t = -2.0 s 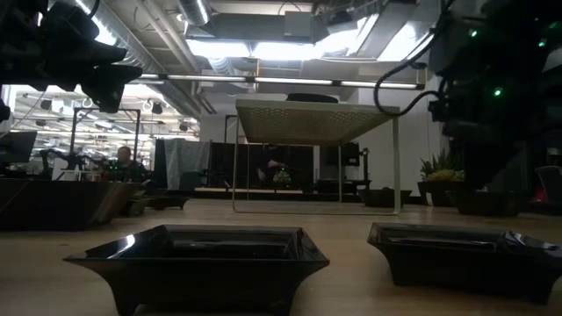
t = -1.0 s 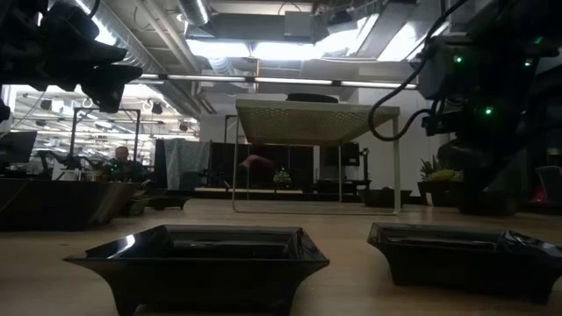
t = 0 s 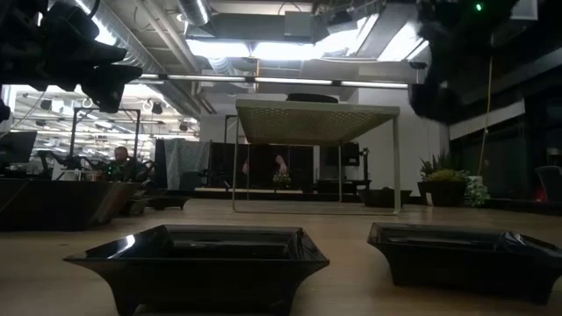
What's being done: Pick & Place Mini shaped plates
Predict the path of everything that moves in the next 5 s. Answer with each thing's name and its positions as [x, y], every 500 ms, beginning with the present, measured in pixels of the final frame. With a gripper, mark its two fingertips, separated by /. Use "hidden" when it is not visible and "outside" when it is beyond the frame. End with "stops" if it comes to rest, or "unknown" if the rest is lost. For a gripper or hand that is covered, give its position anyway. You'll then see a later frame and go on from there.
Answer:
small black square plate: [436, 104] [374, 68] [316, 69] [283, 73] [281, 88] [282, 94] [281, 98] [280, 99] hidden hidden hidden
robot's right gripper: [423, 93]/[423, 93] [370, 62]/[370, 62] [319, 68]/[319, 68] [286, 70]/[286, 70] [284, 88]/[284, 88] [290, 94]/[290, 94] [290, 102]/[289, 101] [287, 103]/[286, 101] [286, 107]/[285, 105] [293, 94]/[292, 92] [333, 96]/[332, 95]

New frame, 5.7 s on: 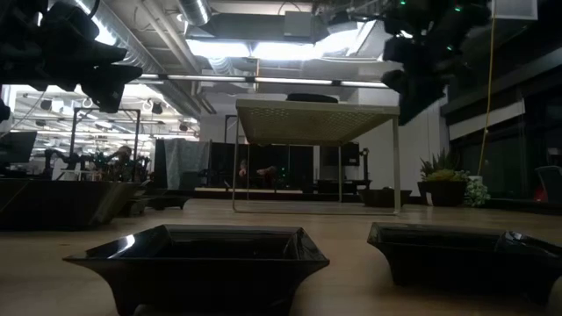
small black square plate: [471, 261] [471, 261] [471, 261] [471, 261] [471, 261] [464, 259] [453, 256] [441, 183] [428, 64] [379, 6] [314, 0]
robot's right gripper: [399, 125]/[397, 124] [425, 140]/[423, 140] [486, 121]/[479, 124] outside/[551, 119] outside outside/[486, 246] [516, 276]/[487, 258] [504, 226]/[501, 225] [488, 51]/[486, 50] outside outside

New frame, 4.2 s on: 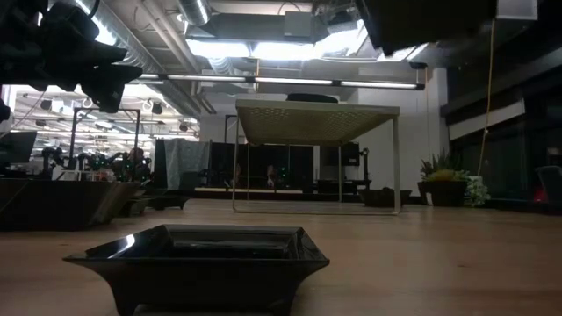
small black square plate: [423, 16] [350, 0] [290, 0] [297, 37] [305, 74] hidden hidden hidden hidden hidden hidden
robot's right gripper: outside outside outside [280, 35]/[280, 34] [299, 73]/[299, 73] [307, 95]/[307, 94] [308, 101]/[309, 100] [305, 98]/[307, 97] [297, 74]/[299, 74] [291, 56]/[292, 57] [293, 28]/[292, 34]

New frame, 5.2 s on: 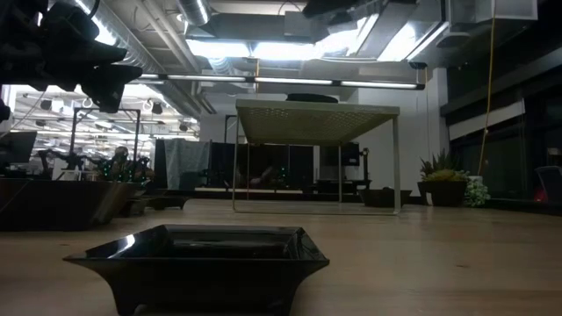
small black square plate: [198, 269] [198, 269] [198, 269] [198, 269] [198, 269] [199, 268] [204, 260] [208, 253] [270, 154] hidden [271, 0]
robot's right gripper: [312, 7]/[304, 16] outside outside outside outside [429, 161]/[291, 90] [306, 293]/[237, 228] [272, 267]/[267, 263] [339, 182]/[337, 181] outside outside

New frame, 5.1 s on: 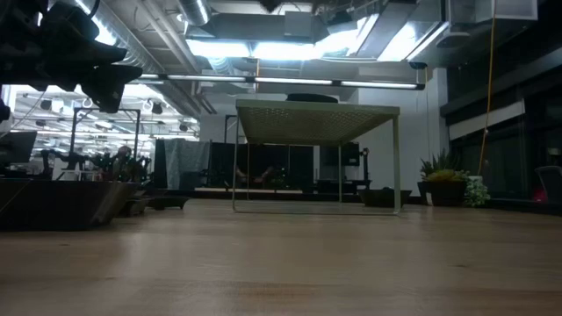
small black square plate: [271, 0] [281, 32] [291, 64] [301, 97] hidden hidden hidden hidden hidden hidden hidden
robot's right gripper: outside [270, 50]/[270, 50] [291, 79]/[291, 79] [308, 100]/[308, 100] [310, 106]/[310, 106] [310, 107]/[312, 106] [306, 85]/[309, 85] [299, 52]/[298, 61] [331, 18]/[315, 37] outside outside

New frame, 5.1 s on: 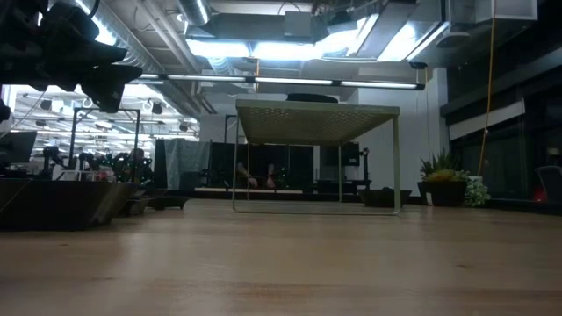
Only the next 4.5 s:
white perforated metal shelf: [316, 154] [316, 154] [316, 154] [316, 154] [316, 154] [315, 155] [312, 155] [320, 148] [325, 147] [326, 152]
robot's right gripper: outside outside outside outside outside/[488, 179] [444, 179]/[418, 169] [390, 170]/[386, 165] [385, 154]/[394, 154] [385, 154]/[395, 155] [400, 176]/[407, 176]

